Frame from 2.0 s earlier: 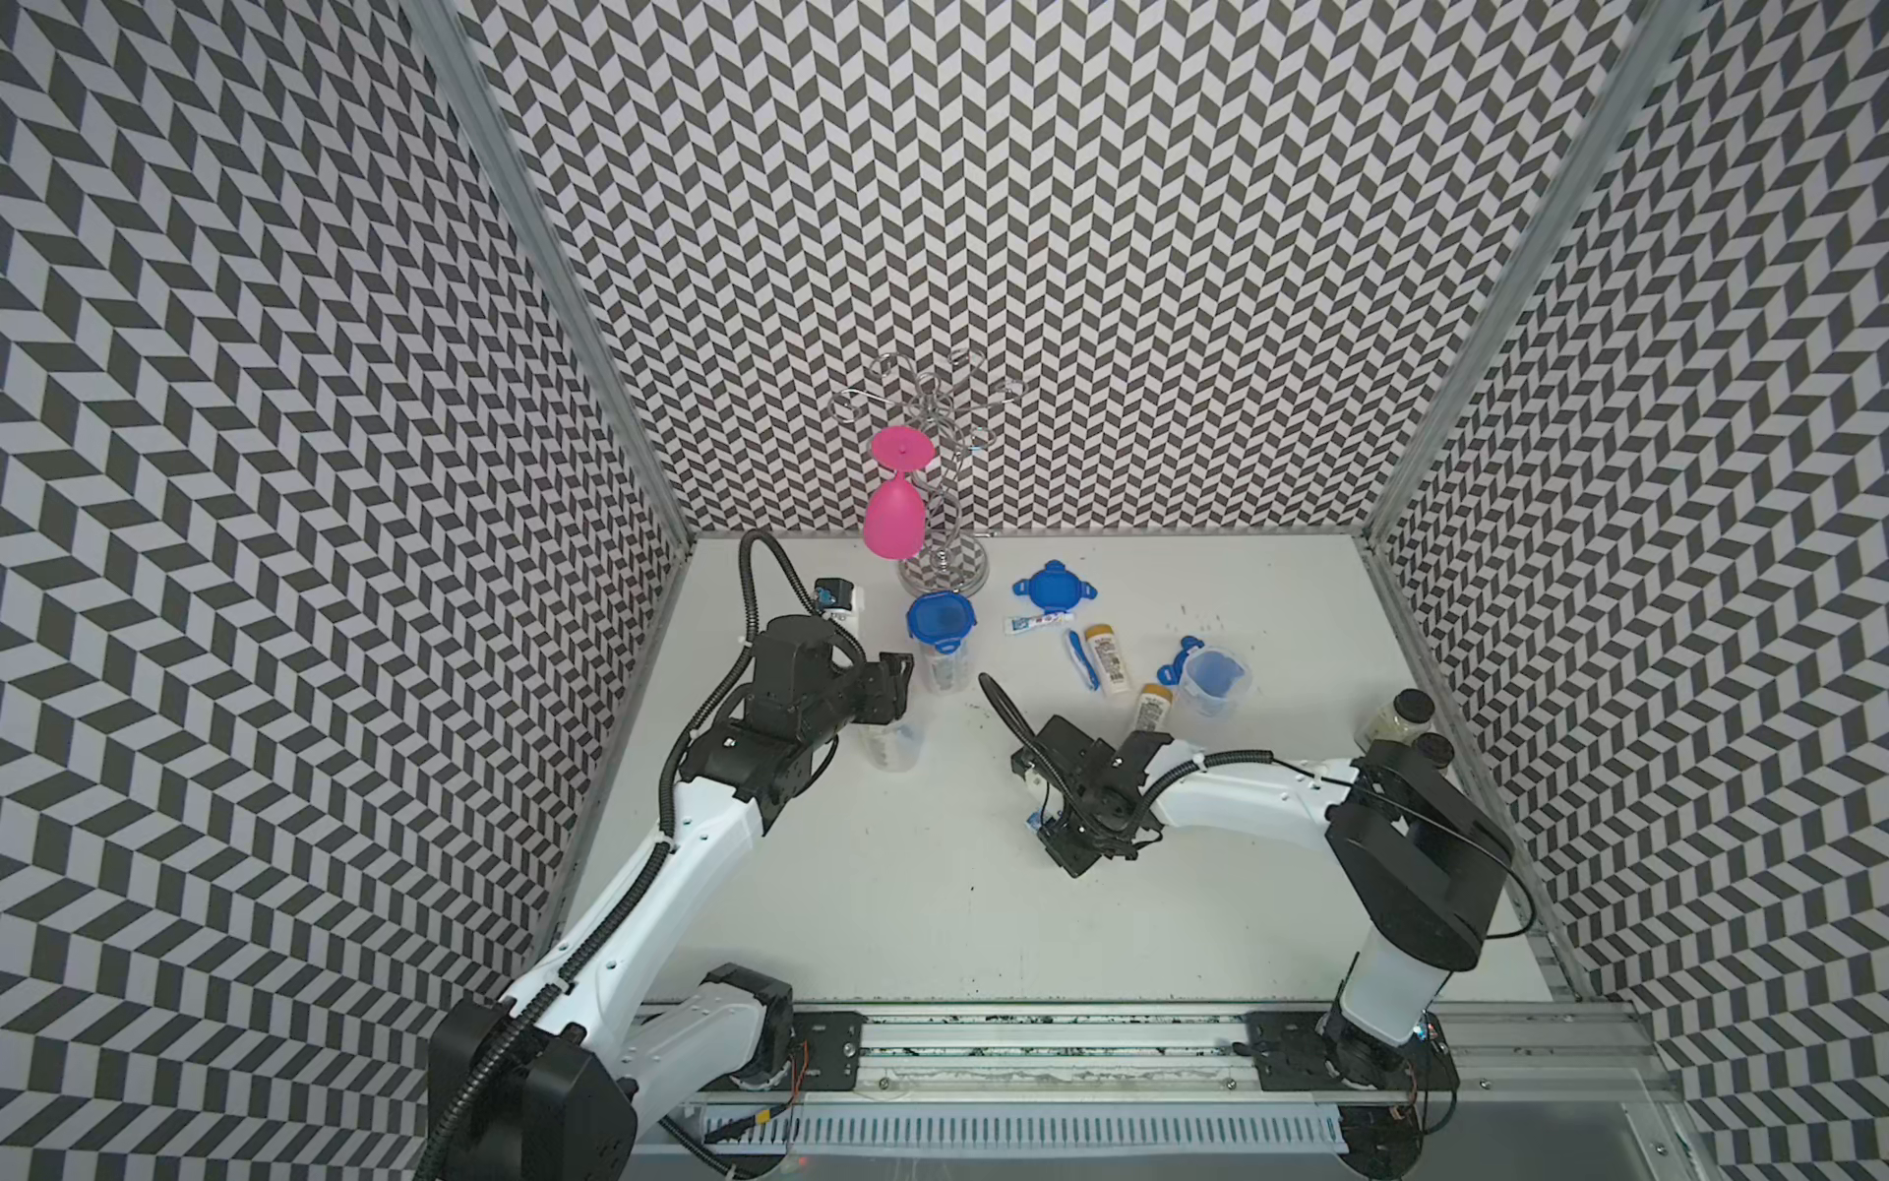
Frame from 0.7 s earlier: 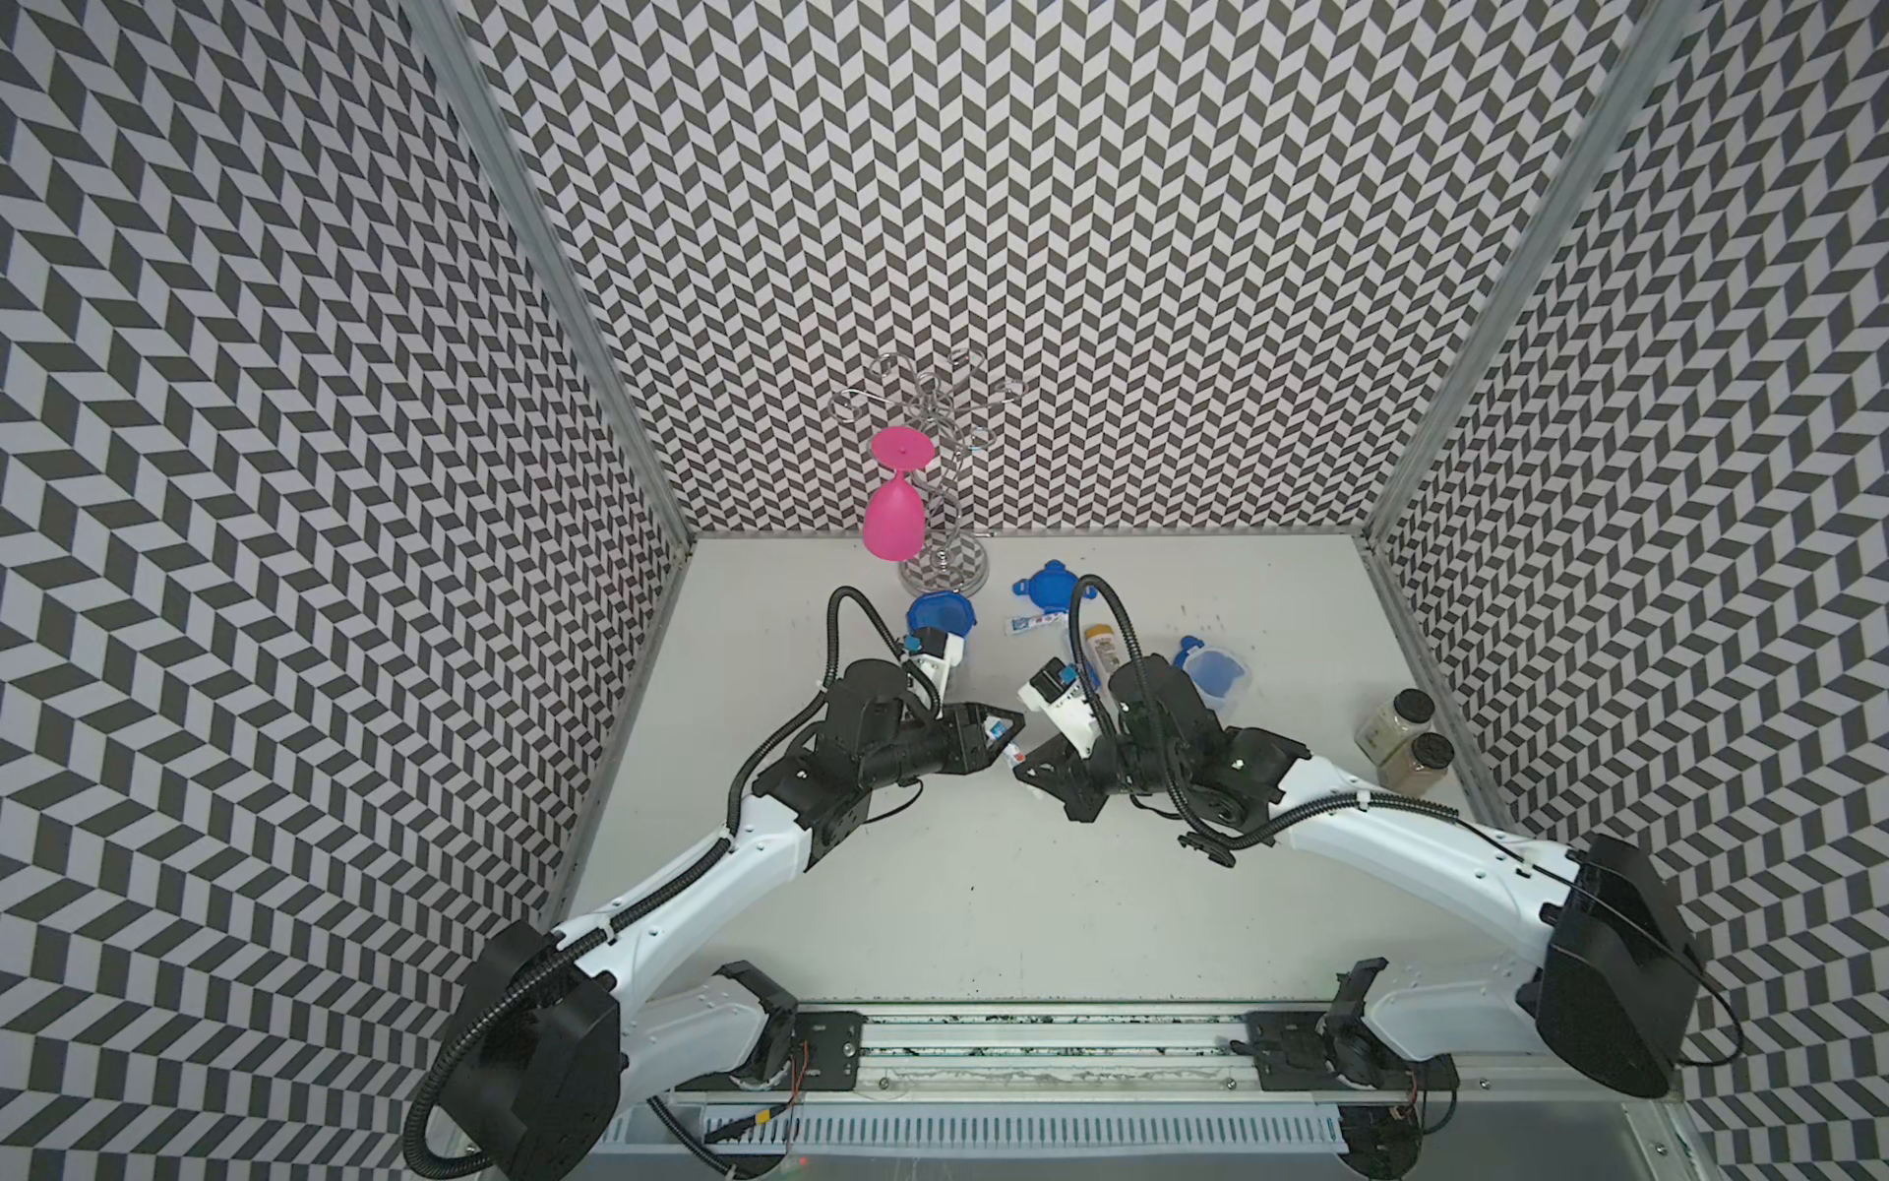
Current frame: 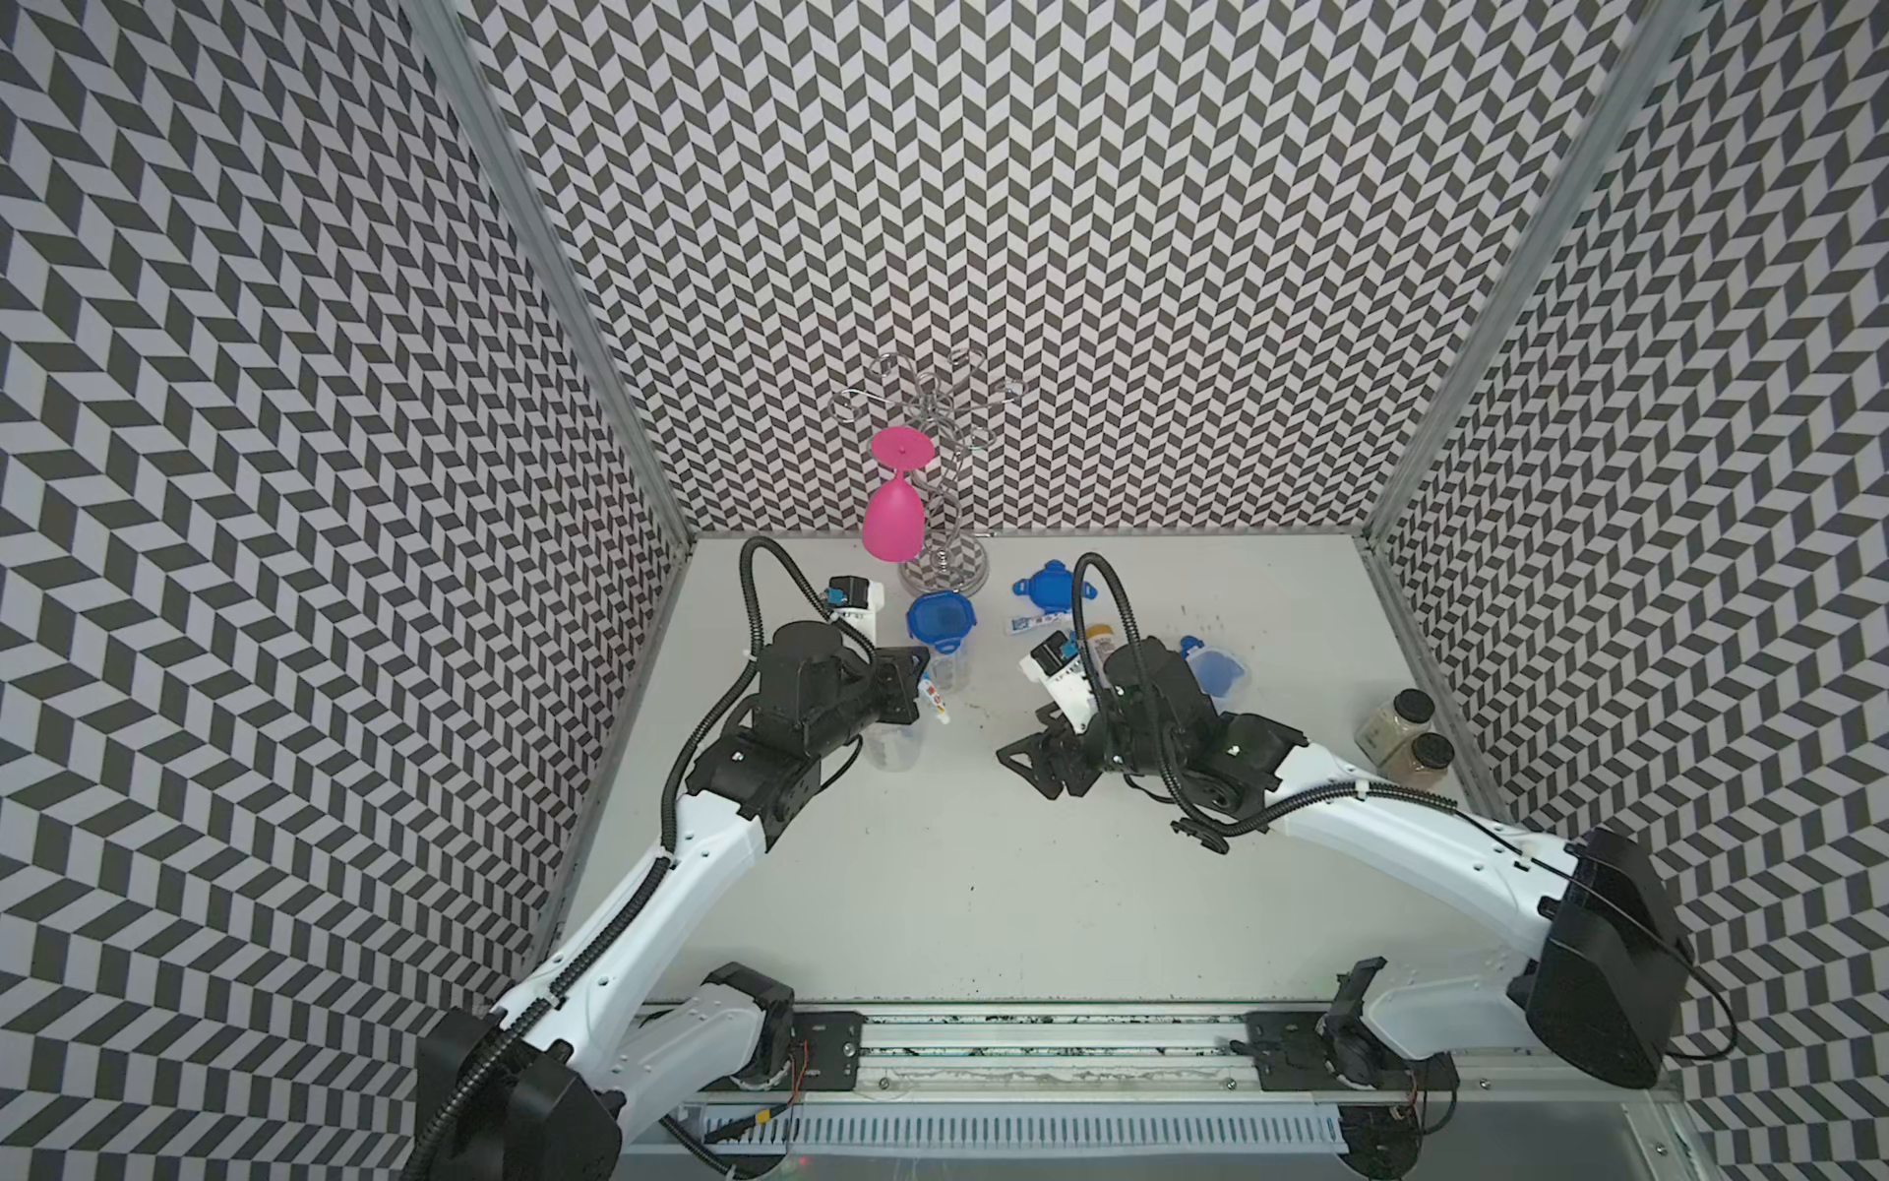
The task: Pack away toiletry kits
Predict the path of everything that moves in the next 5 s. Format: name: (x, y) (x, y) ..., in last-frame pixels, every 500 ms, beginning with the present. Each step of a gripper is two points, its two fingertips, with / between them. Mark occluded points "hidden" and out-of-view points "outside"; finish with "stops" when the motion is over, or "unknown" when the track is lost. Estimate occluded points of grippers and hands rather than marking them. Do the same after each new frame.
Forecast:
left gripper: (927, 661)/(918, 703) (911, 674)/(906, 712) (902, 682)/(899, 719) (906, 682)/(903, 718) (880, 635)/(877, 677) (888, 633)/(882, 676) (903, 646)/(894, 685) (898, 654)/(889, 682) (893, 649)/(884, 674) (900, 654)/(893, 682) (908, 668)/(903, 700)
right gripper: (995, 753)/(1036, 788) (1007, 726)/(1043, 762) (1028, 674)/(1057, 707) (1045, 584)/(1060, 619) (1055, 565)/(1062, 602) (1052, 573)/(1058, 610) (1047, 579)/(1053, 616) (1042, 570)/(1051, 611) (1044, 572)/(1051, 611) (1039, 585)/(1049, 618) (1029, 600)/(1045, 627)

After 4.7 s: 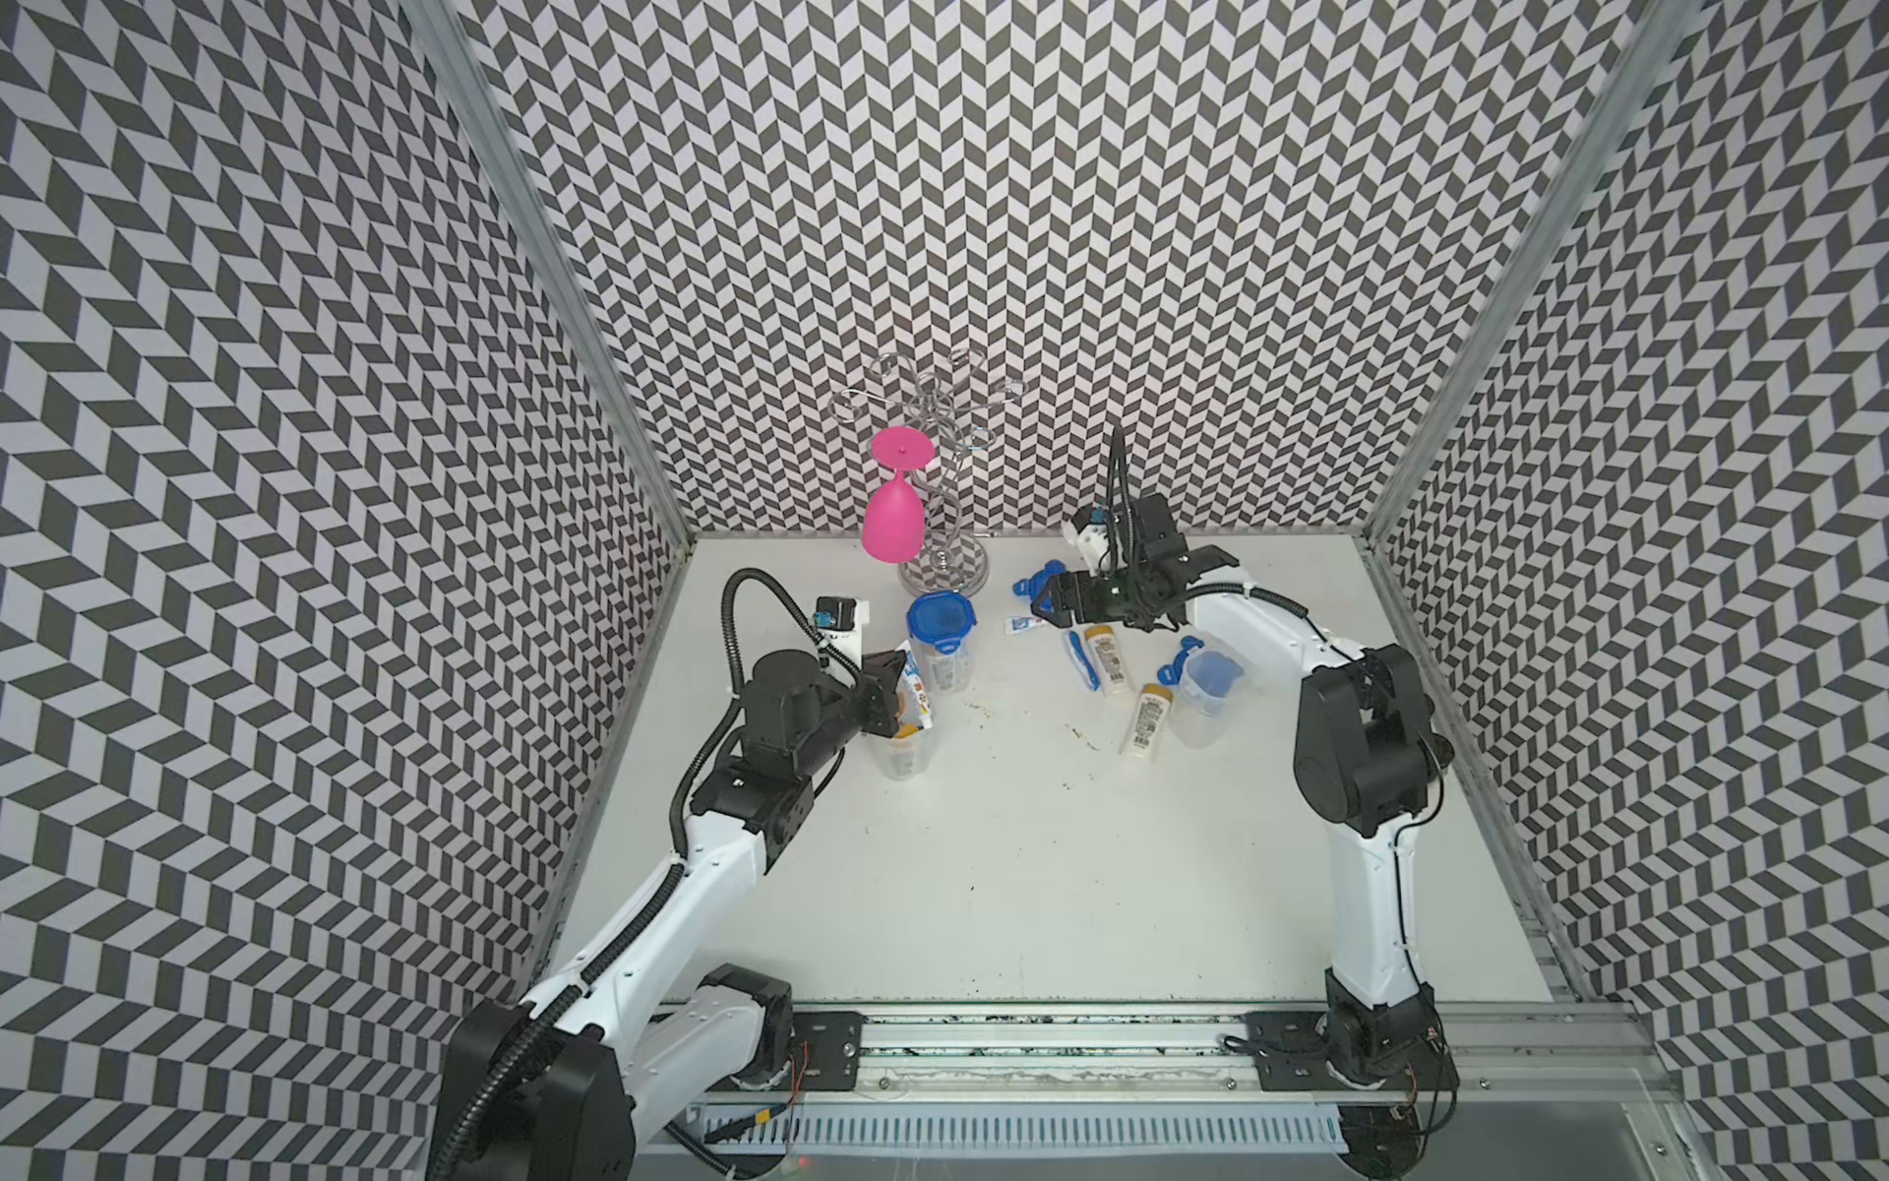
small toothpaste tube: (915, 697) hidden hidden hidden (903, 741) stops
small toothpaste tube: (1039, 620) hidden hidden hidden (1039, 620) (1038, 622) (1034, 627) (1031, 632) (1038, 647) stops
left gripper: (906, 658)/(900, 688) (910, 674)/(905, 708) (921, 688)/(918, 729) (919, 684)/(915, 728) (924, 647)/(915, 715) stops
right gripper: (1036, 593)/(1048, 623) (1024, 604)/(1043, 630) (1015, 611)/(1039, 635) (1019, 596)/(1043, 620) (1042, 537)/(1057, 564) (1042, 567)/(1051, 599) (1031, 580)/(1042, 610) (1031, 593)/(1040, 620) (1038, 606)/(1047, 637) (1035, 612)/(1049, 647) (1033, 603)/(1042, 633)

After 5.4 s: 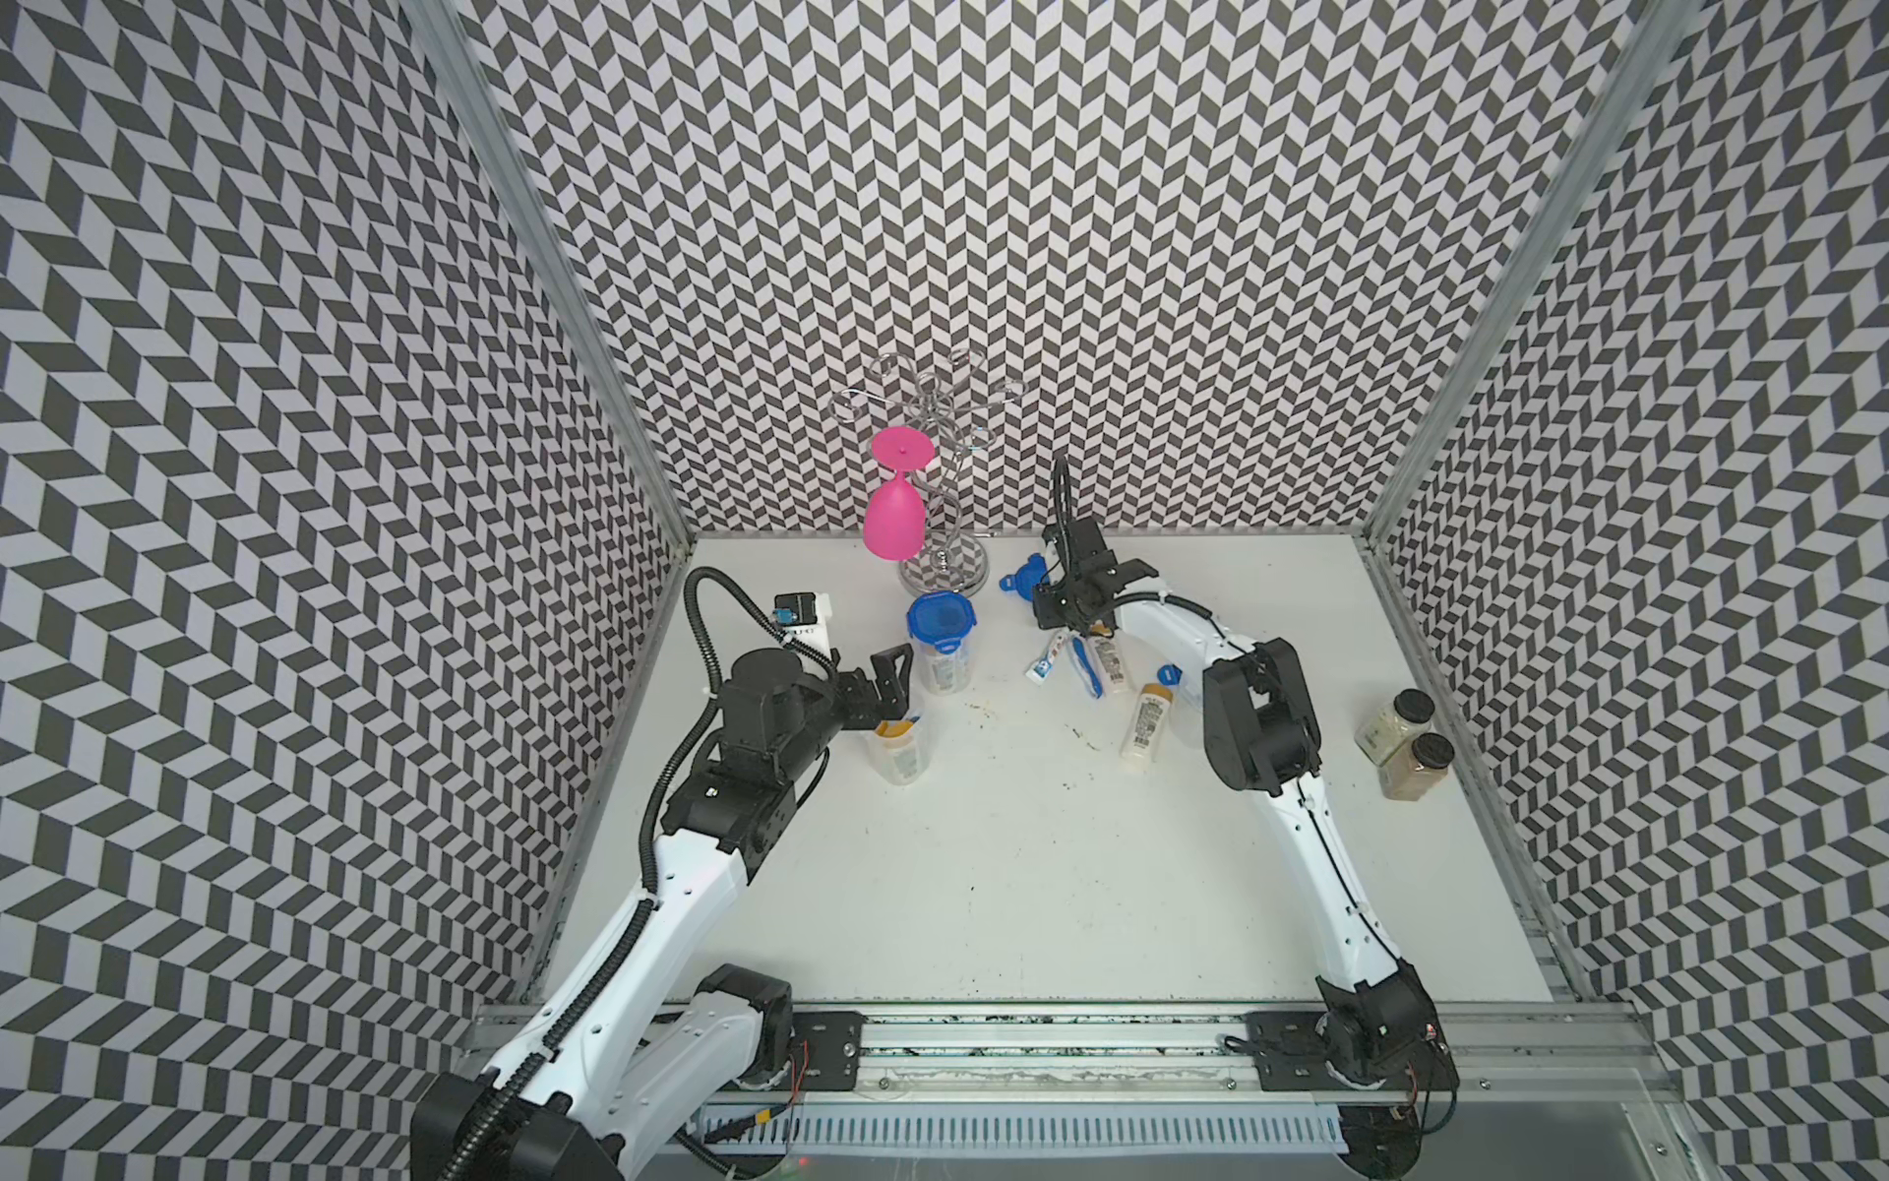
blue clip lid: (1030, 579) (1030, 579) (1030, 578) (1030, 576) (1031, 578) (1032, 580) (1044, 592) (1074, 626) (1066, 632) (970, 673) (891, 705)
blue folding toothbrush: (1086, 667) (1086, 667) (1086, 667) (1086, 667) (1086, 669) (1086, 670) (1087, 677) (1080, 706) (1080, 706) hidden hidden
left gripper: (909, 647)/(903, 715) (909, 640)/(903, 710) (909, 638)/(903, 709) (906, 638)/(900, 709) (904, 642)/(899, 712) (902, 645)/(898, 716) (899, 648)/(896, 717) (896, 649)/(893, 716) (871, 644)/(874, 700) (840, 622)/(849, 674) (816, 606)/(830, 653)
right gripper: (1033, 596)/(1042, 626) (1031, 596)/(1040, 624) (1029, 593)/(1038, 621) (1027, 594)/(1033, 623) (1026, 596)/(1033, 624) (1025, 598)/(1033, 625) (1041, 608)/(1048, 636) (1080, 638)/(1090, 667) (1077, 641)/(1095, 655) (995, 683)/(1010, 678) (926, 717)/(938, 696)

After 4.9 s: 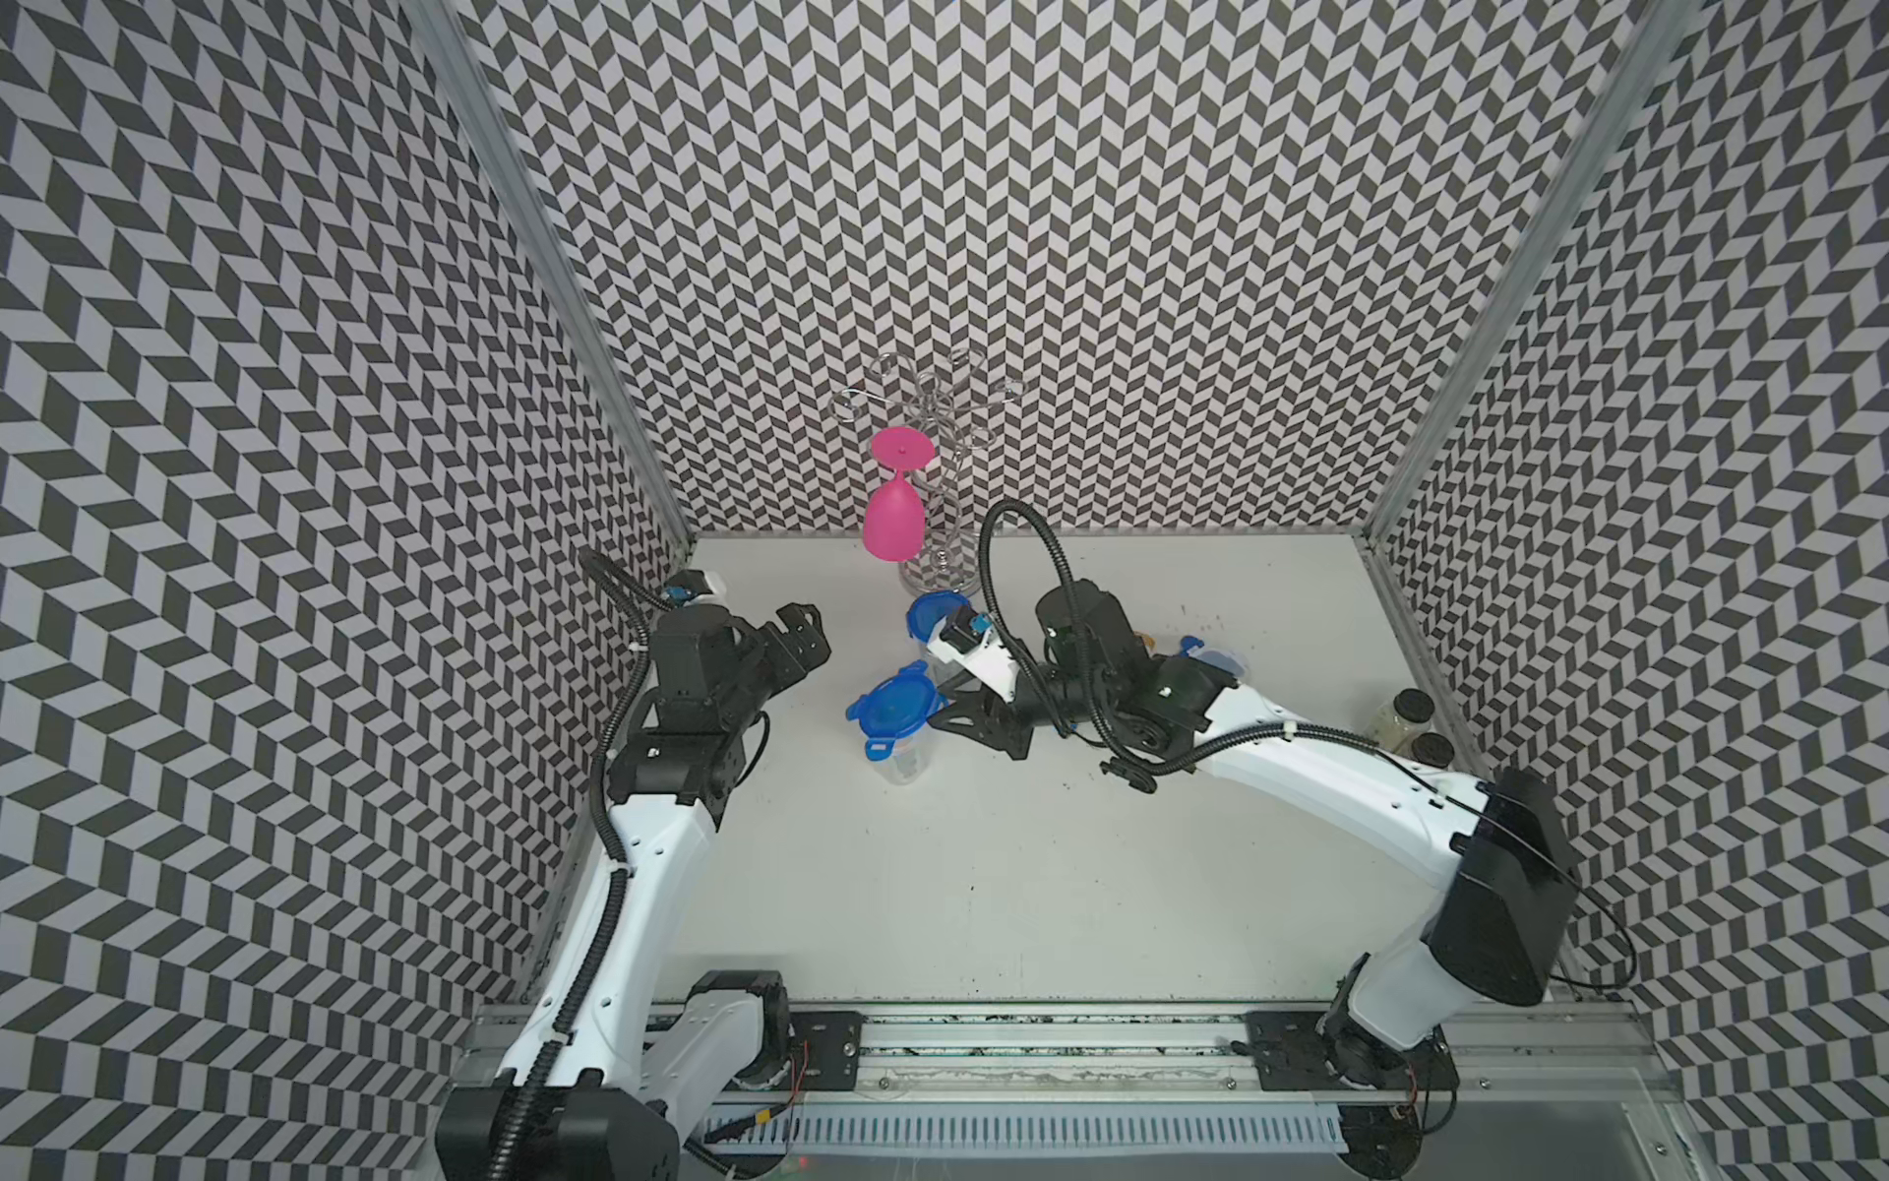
left gripper: (815, 605)/(829, 653) (821, 607)/(832, 655) (844, 635)/(850, 678) (864, 661)/(871, 704) (872, 674)/(881, 717) (869, 676)/(877, 717) (880, 709)/(886, 758) (888, 725)/(894, 771) (890, 728)/(896, 772) (879, 726)/(886, 771) (872, 728)/(881, 773)
right gripper: (930, 717)/(941, 697) (910, 713)/(924, 692) (912, 721)/(927, 700) (918, 730)/(933, 708) (921, 729)/(937, 715) (921, 712)/(941, 724) (944, 685)/(963, 700) (947, 702)/(966, 717) stops

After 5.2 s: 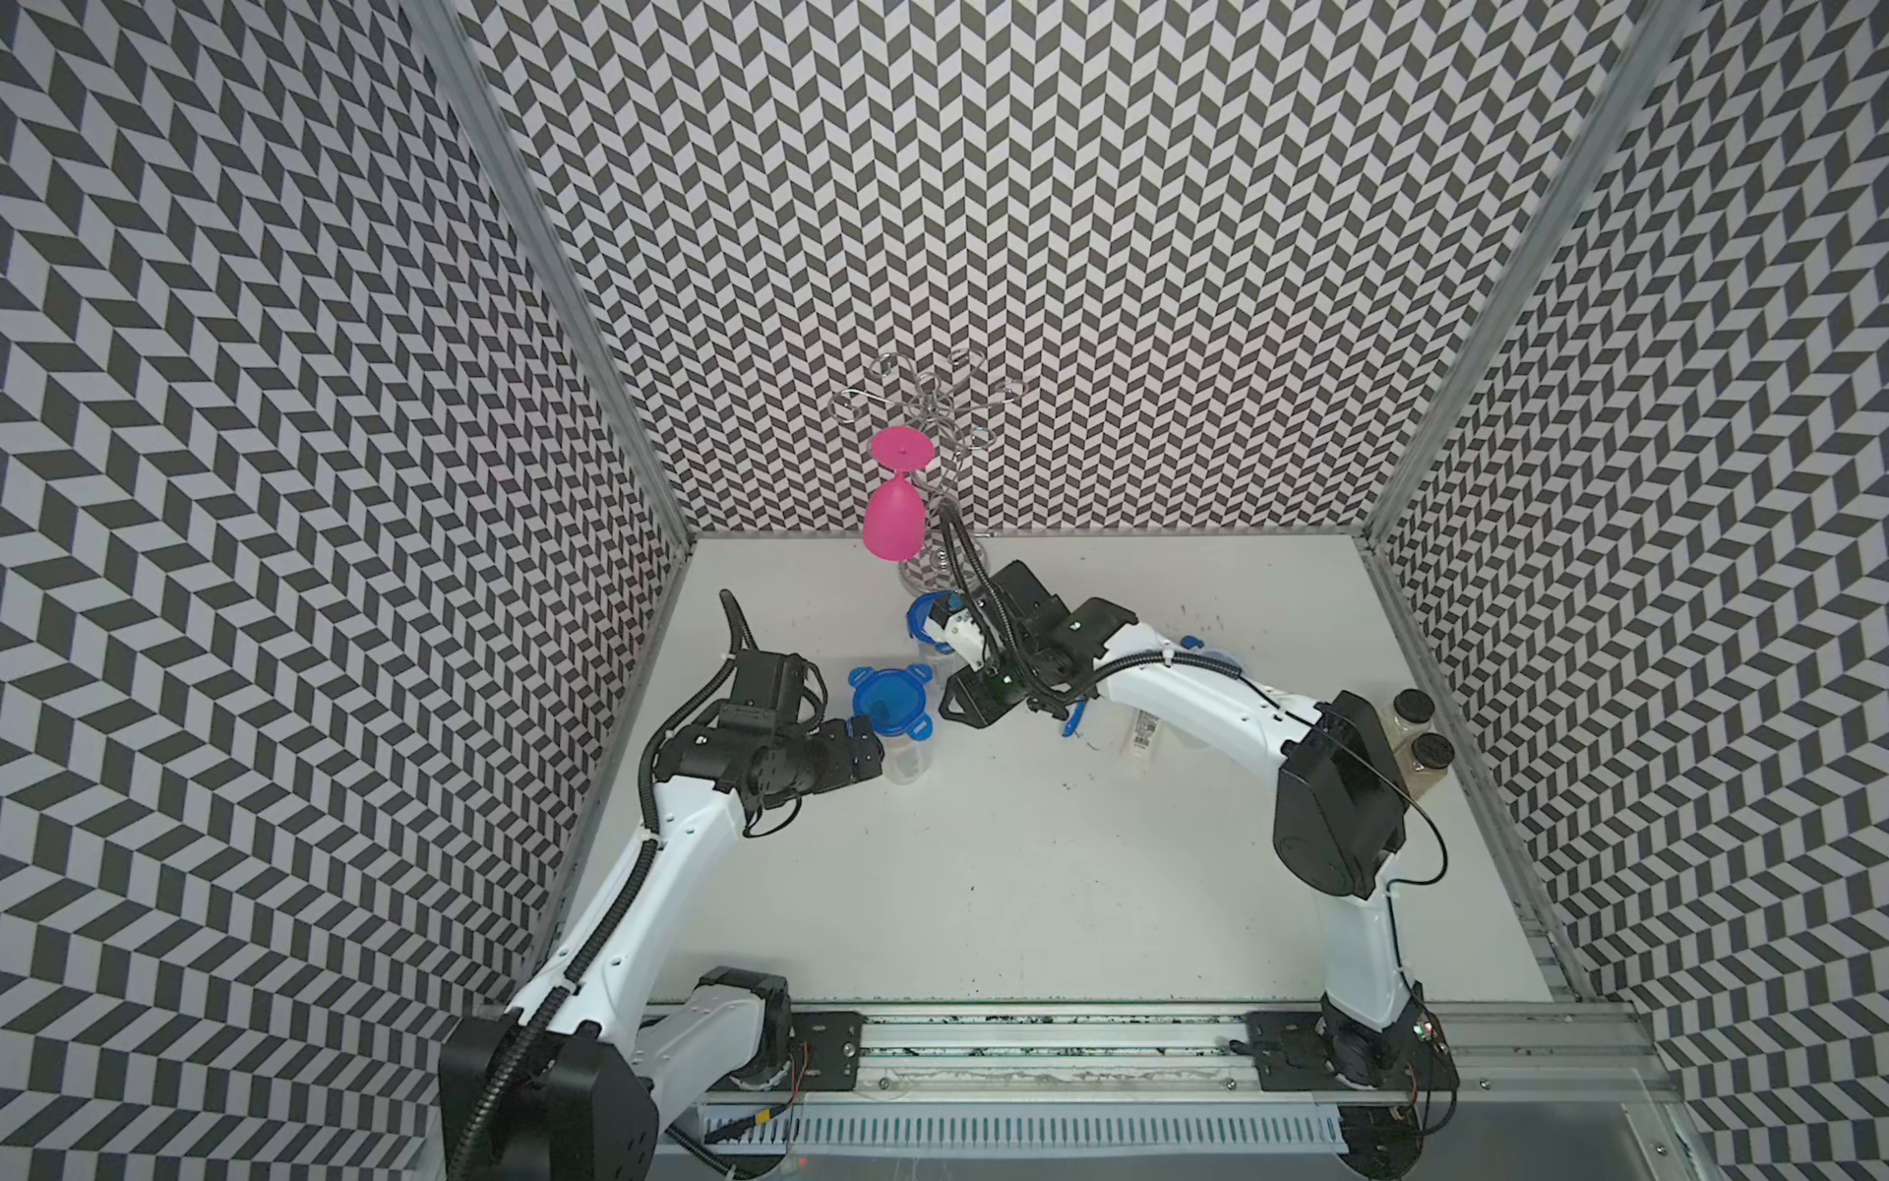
left gripper: (871, 729)/(880, 774) (868, 669)/(880, 708) (866, 657)/(880, 693) (864, 661)/(878, 697) (863, 665)/(875, 702) (862, 668)/(874, 706) (862, 669)/(874, 708) (857, 670)/(869, 711) (851, 681)/(862, 717) (844, 703)/(856, 733) (846, 711)/(858, 740)
right gripper: (939, 706)/(959, 723) (936, 699)/(959, 714) (936, 703)/(957, 716) (935, 707)/(955, 719) (934, 710)/(954, 722) (933, 713)/(954, 724) (935, 716)/(955, 728) (921, 670)/(946, 688) (889, 666)/(915, 686) (877, 702)/(900, 720) (877, 700)/(900, 717)

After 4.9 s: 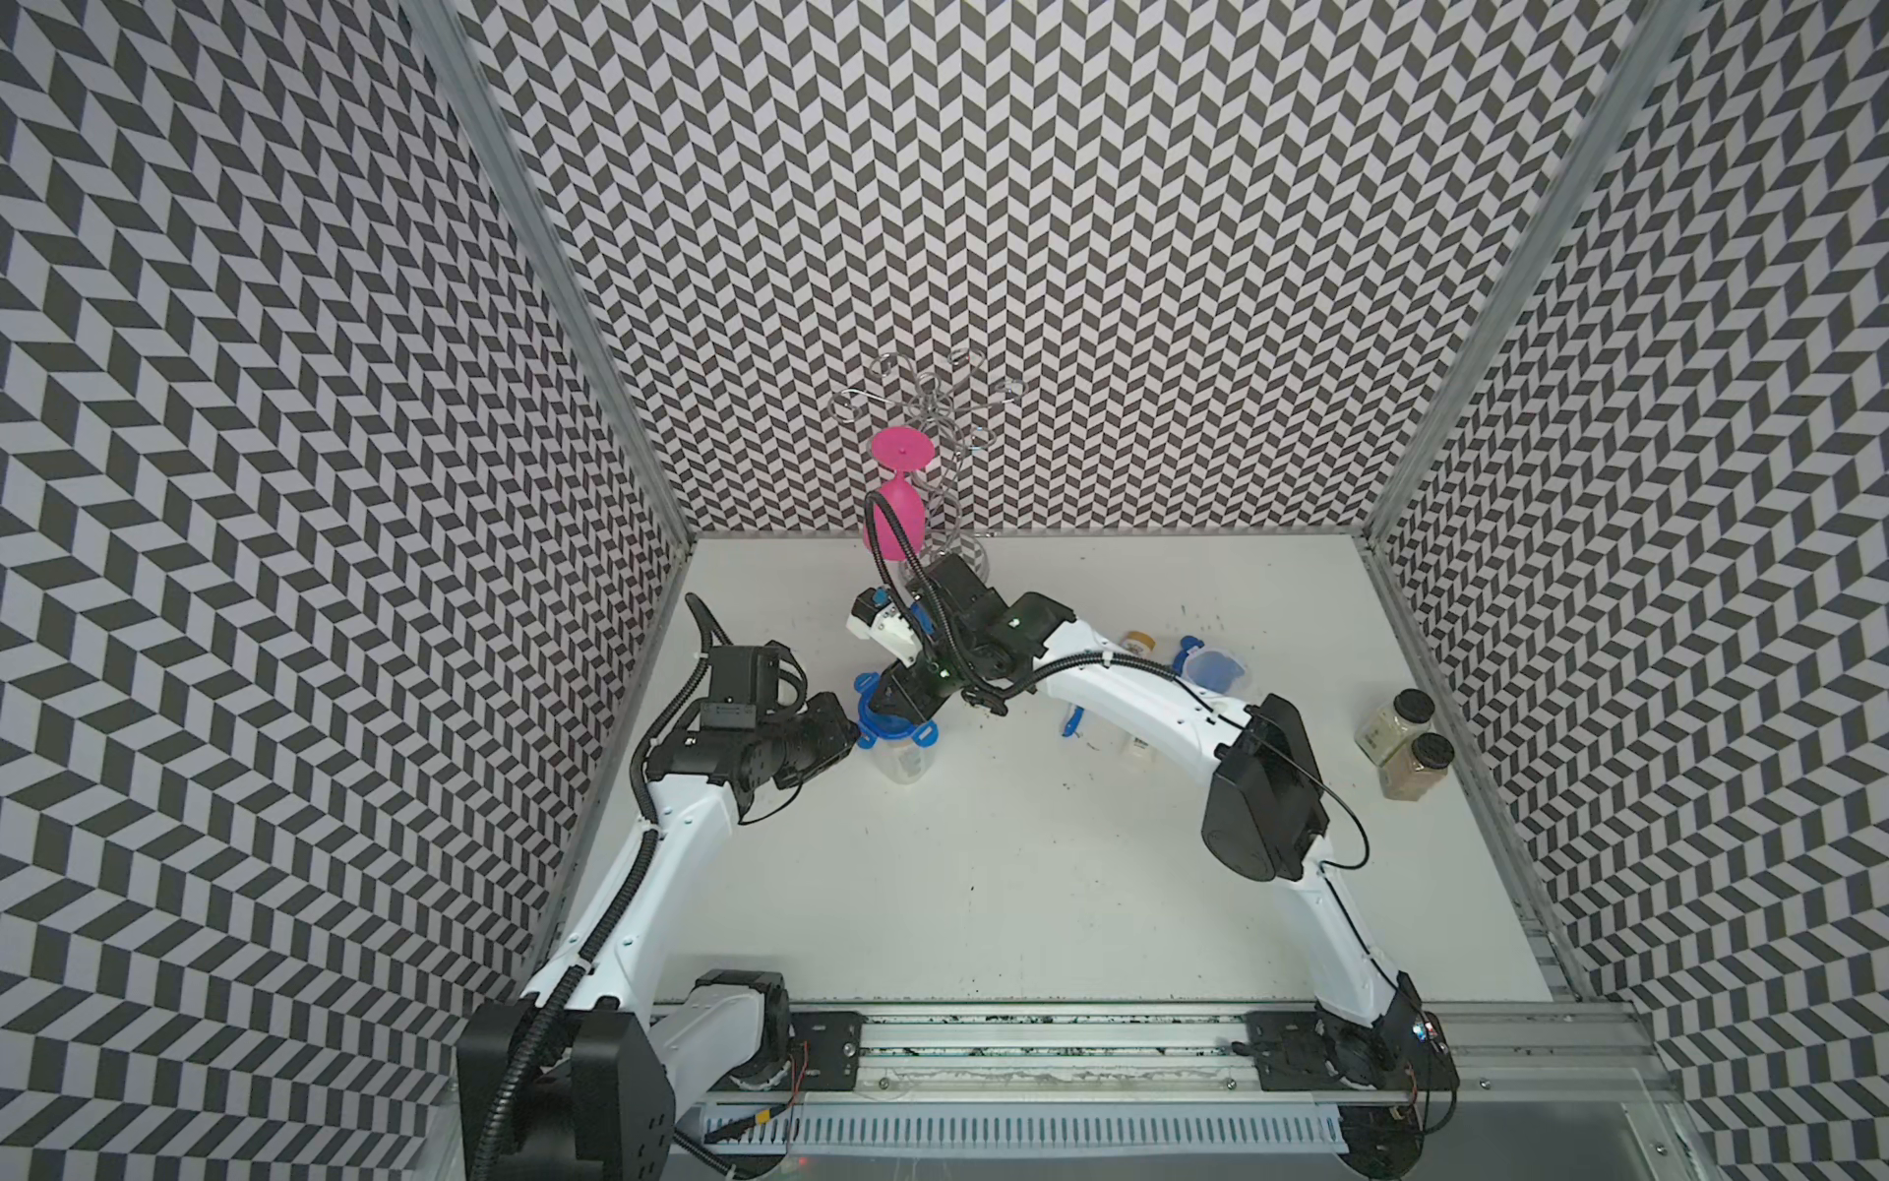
blue clip lid: (894, 709) (894, 709) (897, 709) (895, 709) (894, 709) (898, 706) (903, 702) (909, 698) (916, 694) stops
left gripper: (844, 709)/(856, 738) (856, 729)/(871, 756) (866, 734)/(883, 758) (851, 730)/(869, 756) (847, 722)/(862, 749) (853, 718)/(869, 745) (860, 716)/(877, 743) (869, 705)/(887, 732) (880, 681)/(898, 708) (891, 658)/(909, 684) (898, 647)/(916, 674)
right gripper: (877, 700)/(900, 717) (877, 700)/(900, 717) (879, 702)/(903, 720) (880, 703)/(906, 723) (880, 703)/(906, 723) (882, 703)/(908, 723) (884, 703)/(911, 723) (894, 700)/(920, 719) (914, 692)/(940, 708) (935, 684)/(959, 697) (945, 678)/(969, 689)

